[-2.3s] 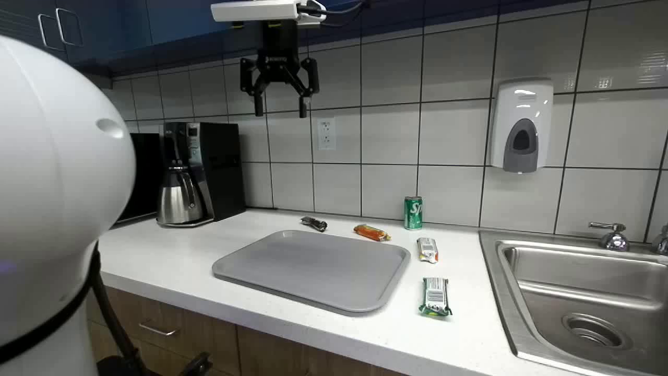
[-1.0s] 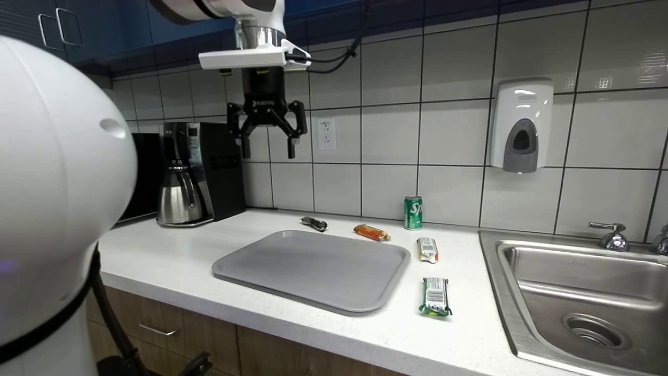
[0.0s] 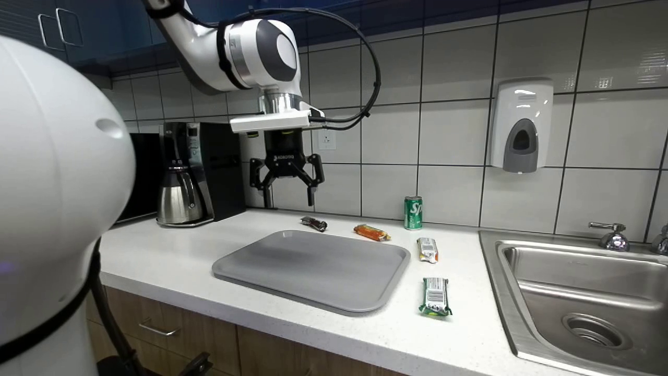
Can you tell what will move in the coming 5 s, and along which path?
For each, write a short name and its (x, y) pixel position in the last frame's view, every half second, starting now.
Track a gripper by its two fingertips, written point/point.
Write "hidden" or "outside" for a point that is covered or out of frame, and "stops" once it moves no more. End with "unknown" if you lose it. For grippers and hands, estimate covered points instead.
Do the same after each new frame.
gripper: (310, 205)/(270, 207) (322, 208)/(284, 211) (327, 203)/(292, 206) (330, 203)/(297, 206) (332, 203)/(302, 207) (330, 203)/(302, 208) (329, 206)/(302, 212) (329, 206)/(302, 212) (328, 208)/(300, 214) (327, 213)/(300, 219) (329, 217)/(304, 224)

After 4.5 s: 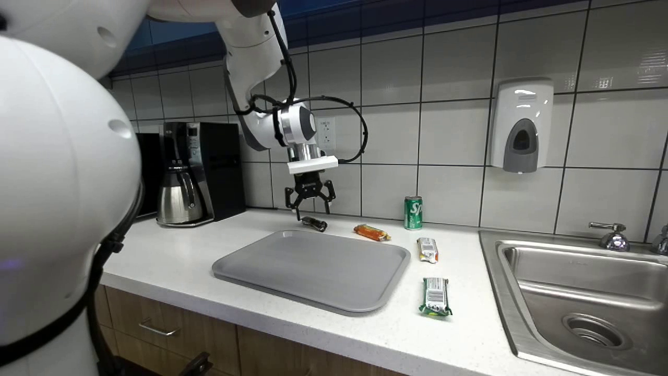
dark brown snack bar: (314, 223) (314, 223) (314, 223) (314, 223) (315, 223) (316, 220) (317, 215) (318, 210) (315, 212) (312, 214) (308, 218)
gripper: (327, 214)/(300, 220) (329, 217)/(304, 224) (326, 219)/(302, 225) (327, 219)/(304, 226) (324, 220)/(309, 225) (319, 222)/(315, 224) (320, 216)/(316, 217) (321, 210)/(317, 211) (319, 213)/(315, 214) (316, 216)/(311, 217) (311, 216)/(306, 217)

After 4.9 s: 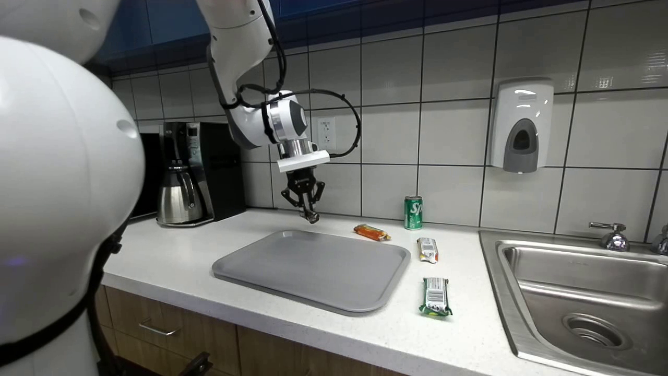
dark brown snack bar: (309, 215) (304, 224) (299, 233) (297, 242) (296, 251) stops
gripper: (312, 216)/(307, 217) (308, 221)/(303, 222) (303, 233)/(297, 234) (300, 242)/(294, 243) (302, 244)/(291, 247) (310, 238)/(282, 245) (313, 223)/(283, 231) (324, 214)/(294, 222) (343, 212)/(315, 220) (360, 217)/(332, 225) (376, 218)/(349, 225)

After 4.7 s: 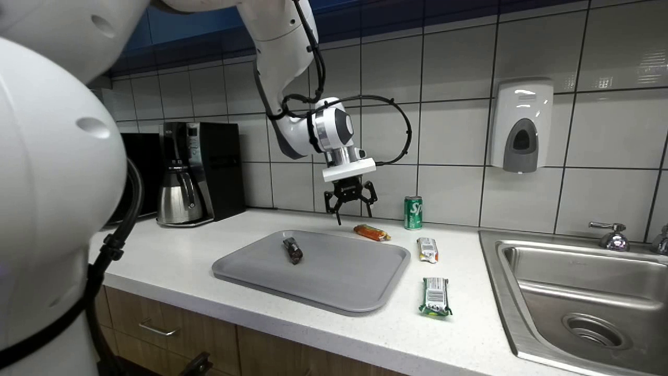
orange snack bar: (372, 233) (372, 233) (372, 233) (372, 233) (372, 233) (372, 233) (373, 233) (369, 229) (364, 223) (353, 221) (339, 225)
gripper: (369, 217)/(341, 224) (380, 219)/(352, 225) (381, 222)/(355, 228) (382, 229)/(358, 235) (382, 228)/(358, 234) (380, 229)/(360, 234) (376, 232)/(365, 235) (375, 231)/(364, 233) (371, 222)/(359, 224) (358, 220)/(346, 222) (344, 224)/(330, 226)

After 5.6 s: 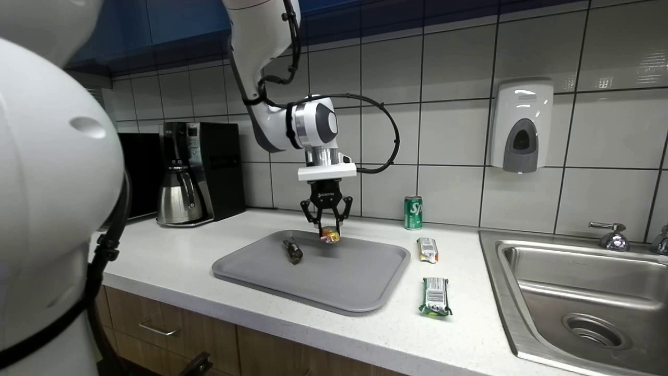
orange snack bar: (330, 235) (323, 242) (318, 252) stops
gripper: (337, 235)/(322, 237) (331, 241)/(315, 244) (328, 246)/(308, 249) (335, 233)/(303, 238) (350, 221)/(319, 226) (377, 219)/(344, 224) (405, 223)/(370, 227) (417, 227)/(383, 229) (429, 233)/(396, 232) (442, 237)/(408, 236) (446, 246)/(412, 243)

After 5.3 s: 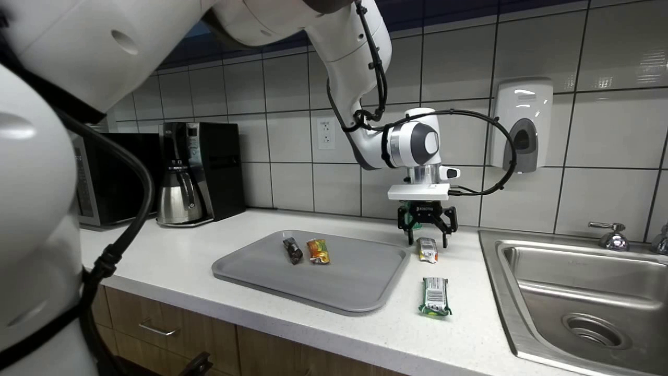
white snack bar: (427, 250) (426, 250) (426, 248) (423, 238) (403, 231) (380, 234) (360, 245) (355, 251) (349, 257) stops
gripper: (445, 247)/(413, 245) (436, 247)/(420, 246) (435, 247)/(420, 246) (433, 234)/(418, 233) (414, 226)/(399, 226) (389, 230)/(374, 230) (369, 242)/(354, 242) (356, 246)/(340, 246) (362, 245)/(334, 247) (369, 230)/(335, 233) (375, 220)/(341, 225)

